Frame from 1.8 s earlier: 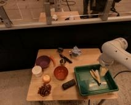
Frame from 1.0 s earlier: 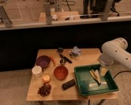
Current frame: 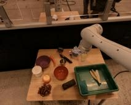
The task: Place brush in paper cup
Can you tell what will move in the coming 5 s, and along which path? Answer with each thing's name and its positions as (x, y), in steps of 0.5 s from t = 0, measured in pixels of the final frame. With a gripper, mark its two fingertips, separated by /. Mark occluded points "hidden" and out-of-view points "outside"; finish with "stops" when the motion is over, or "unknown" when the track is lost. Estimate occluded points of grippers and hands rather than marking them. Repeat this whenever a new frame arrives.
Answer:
robot's right gripper: (83, 62)/(79, 49) (82, 62)/(78, 49) (77, 56)/(73, 44) (67, 52)/(65, 41) (64, 56)/(64, 45) (64, 56)/(64, 46) (62, 57)/(65, 46) (62, 56)/(65, 46) (61, 56)/(65, 46) (62, 57)/(66, 48) (61, 57)/(66, 48)

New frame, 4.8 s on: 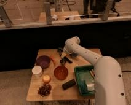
black brush: (64, 56) (64, 56) (64, 56) (64, 55) (64, 55) (64, 55) (63, 53) (64, 53) (60, 54) (55, 54) (51, 55)
robot's right gripper: (61, 57)/(66, 48) (61, 58)/(66, 49) (62, 59)/(67, 51) (63, 59)/(65, 54) (64, 57)/(64, 56) (64, 57)/(64, 56) (62, 53)/(62, 53) (63, 54)/(63, 54) (60, 56)/(61, 55) (57, 55)/(57, 54) (56, 55)/(56, 54)

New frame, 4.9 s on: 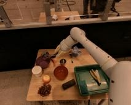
black brush: (51, 55) (50, 56) (49, 57) (46, 60) (43, 62) (41, 64) (39, 66) (39, 66) (39, 66) (40, 67) (40, 67)
robot's right gripper: (56, 55)/(56, 54) (56, 55)/(56, 54) (55, 57)/(54, 56) (50, 60)/(50, 59) (48, 61)/(47, 60) (46, 63)/(45, 63) (44, 65)/(43, 64) (43, 65)/(42, 65) (44, 65)/(43, 65) stops

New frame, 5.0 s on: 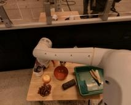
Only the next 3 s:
black brush: (40, 67) (40, 67) (40, 67) (40, 67) (38, 69) (37, 69) (37, 70)
robot's right gripper: (44, 66)/(43, 66) (44, 66)/(43, 66) (44, 66)/(43, 66) (44, 66)/(43, 66) (42, 68)/(41, 67) (41, 69)/(40, 69) (43, 71)/(37, 68)

